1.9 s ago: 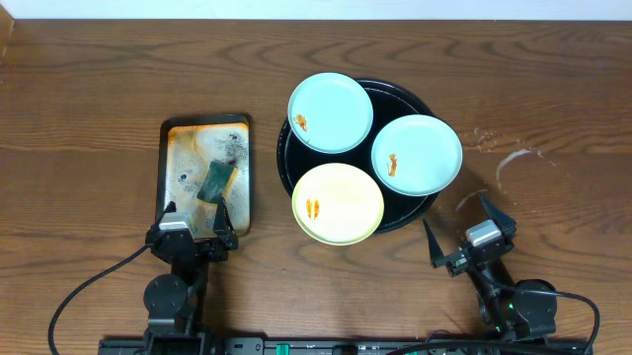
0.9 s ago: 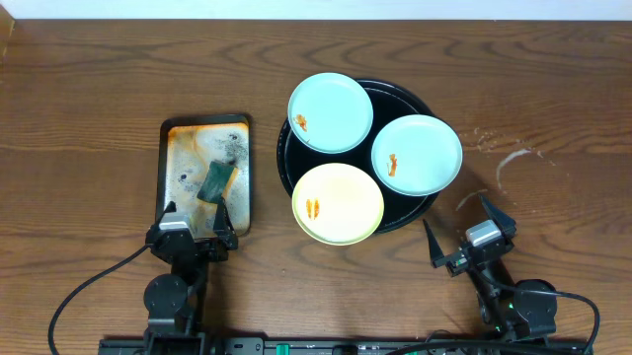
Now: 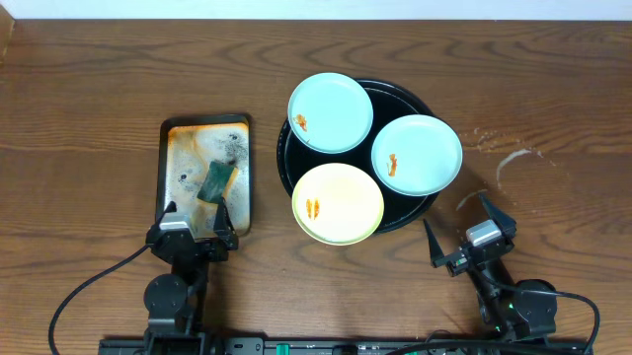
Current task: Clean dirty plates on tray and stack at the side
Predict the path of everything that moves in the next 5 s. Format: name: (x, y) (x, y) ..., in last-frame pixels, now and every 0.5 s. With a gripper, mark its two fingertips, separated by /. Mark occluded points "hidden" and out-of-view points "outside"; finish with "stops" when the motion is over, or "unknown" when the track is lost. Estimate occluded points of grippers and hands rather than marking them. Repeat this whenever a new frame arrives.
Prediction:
robot's left gripper: (177, 204)/(222, 200) (182, 197)/(229, 199) (175, 175)/(226, 169) (184, 186)/(231, 178) (197, 195)/(225, 191) (217, 192)/(220, 192) (215, 199)/(231, 197) (206, 173)/(229, 172) (222, 179)/(224, 179) (220, 179)/(227, 179) (199, 169)/(231, 168)
robot's right gripper: (425, 220)/(475, 197) (431, 217)/(483, 195) (431, 167)/(484, 151) (416, 170)/(462, 159) (419, 177)/(467, 169) (419, 178)/(467, 171) (419, 178)/(467, 170) (419, 174)/(467, 166) stops

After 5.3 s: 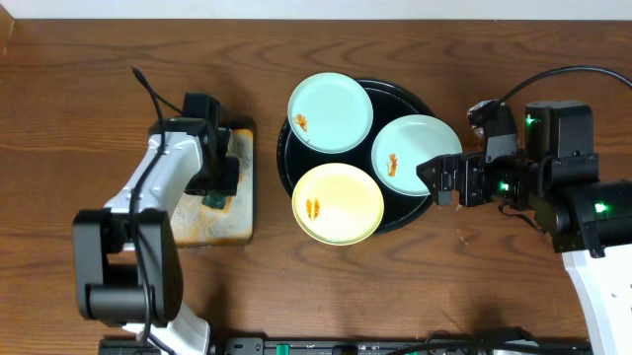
green and orange sponge: (219, 188) (220, 187) (222, 185) (237, 168) (280, 141) (380, 125) (413, 152) (400, 166) stops
robot's left gripper: (209, 189)/(231, 189) (223, 193)/(225, 193) (222, 191)/(224, 191) (220, 191)/(223, 190) (271, 139)/(273, 138) (377, 125)/(380, 125) (407, 154)/(409, 154) (396, 167)/(398, 167) (391, 166)/(393, 165) (390, 165)/(392, 165) (397, 161)/(399, 161)
robot's right gripper: (419, 171)/(467, 163) (419, 171)/(467, 163) (440, 144)/(489, 143) (447, 137)/(498, 140) (449, 135)/(498, 139) (466, 140)/(493, 145) (451, 145)/(471, 148) (451, 145)/(469, 148) (450, 144)/(465, 146) (446, 148)/(449, 148) (447, 149)/(447, 149)

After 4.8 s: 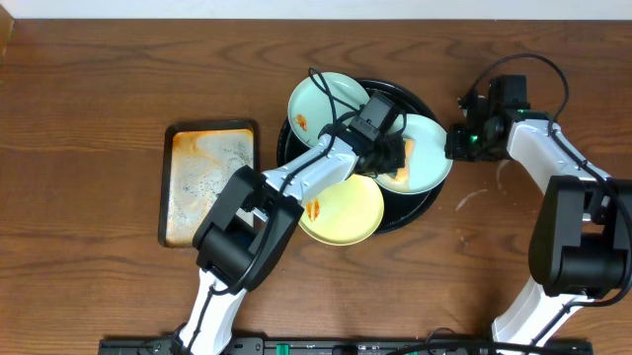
green and orange sponge: (401, 161) (393, 164) (381, 158) (364, 150) (355, 146) (344, 136) (304, 142) (243, 155) (201, 170) (206, 183) (207, 188)
light blue plate: (410, 154) (409, 155) (405, 154) (406, 153) (416, 144) (416, 129) (422, 121) stops
robot's left gripper: (396, 161)/(398, 160) (383, 164)/(385, 164) (367, 157)/(369, 157) (351, 143)/(353, 143) (350, 146)/(352, 146) (343, 128)/(345, 128) (304, 137)/(306, 137) (235, 148)/(237, 148) (198, 173)/(200, 172) (203, 187)/(205, 186) (203, 187)/(205, 186)
robot's right gripper: (447, 149)/(447, 149) (447, 151)/(447, 151) (444, 153)/(444, 153) (447, 153)/(447, 153) (465, 135)/(465, 135) (458, 113)/(458, 113) (463, 103)/(463, 103) (465, 102)/(465, 102) (456, 104)/(456, 104) (461, 103)/(461, 103) (462, 102)/(462, 102)

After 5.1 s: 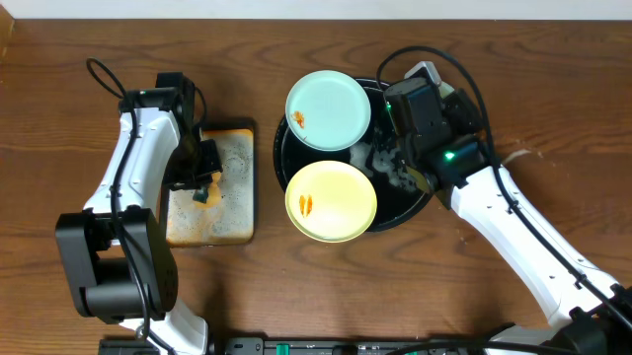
light blue plate: (424, 117) (418, 116) (422, 115) (432, 112) (486, 121) (534, 152) (533, 169) stops
robot's right gripper: (462, 102)/(462, 102) (460, 101)/(460, 101) (455, 98)/(455, 98) (449, 104)/(449, 104) (556, 118)/(556, 118) (584, 168)/(584, 168) (577, 153)/(605, 172) (454, 116)/(478, 120) (375, 91)/(391, 86) (371, 103)/(381, 100) (370, 107)/(375, 106)

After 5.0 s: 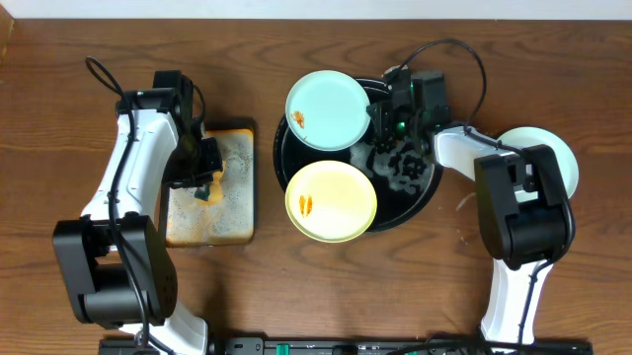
light blue plate: (328, 110) (336, 123) (340, 124) (343, 124) (344, 126) (353, 133) (371, 132) (375, 139) stops
robot's left gripper: (206, 184)/(208, 183) (206, 184)/(208, 183) (206, 184)/(208, 183) (206, 184)/(208, 183) (206, 184)/(208, 183) (206, 184)/(208, 183) (206, 184)/(208, 183) (207, 184)/(210, 183) (207, 169)/(212, 167) (209, 177)/(220, 174) (217, 182)/(219, 182)
robot's right gripper: (369, 108)/(376, 106) (373, 112)/(373, 112) (399, 111)/(399, 111) (379, 105)/(396, 101) (384, 123)/(386, 122) (395, 122)/(395, 122) (411, 123)/(412, 123) (393, 114)/(398, 113) (393, 129)/(398, 128) (403, 99)/(411, 96) (407, 108)/(414, 106)

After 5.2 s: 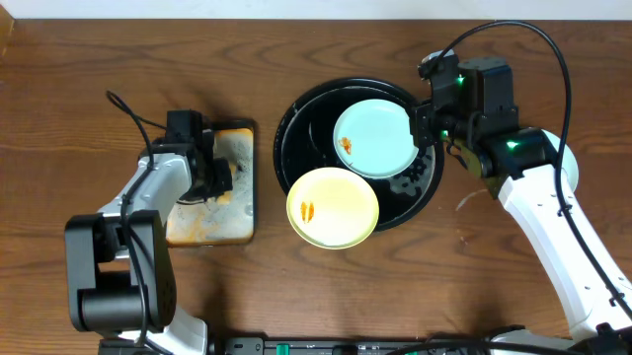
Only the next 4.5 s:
green and orange sponge: (220, 183) (217, 194) (217, 191) (221, 197) (220, 198) (231, 187) (261, 155) (291, 123) (326, 121) (358, 138)
robot's left gripper: (217, 190)/(220, 189) (208, 187)/(225, 183) (219, 185)/(221, 185) (205, 194)/(227, 188) (218, 207)/(223, 206) (218, 211)/(221, 210) (220, 163)/(222, 162) (281, 120)/(283, 119) (339, 125)/(341, 125) (355, 141)/(357, 140)
robot's right gripper: (407, 108)/(414, 106) (407, 108)/(414, 106) (407, 109)/(414, 107) (408, 109)/(414, 107) (408, 109)/(414, 107) (408, 109)/(415, 107) (414, 111)/(420, 110) (411, 137)/(411, 137) (407, 145)/(407, 145) (407, 145)/(407, 145)

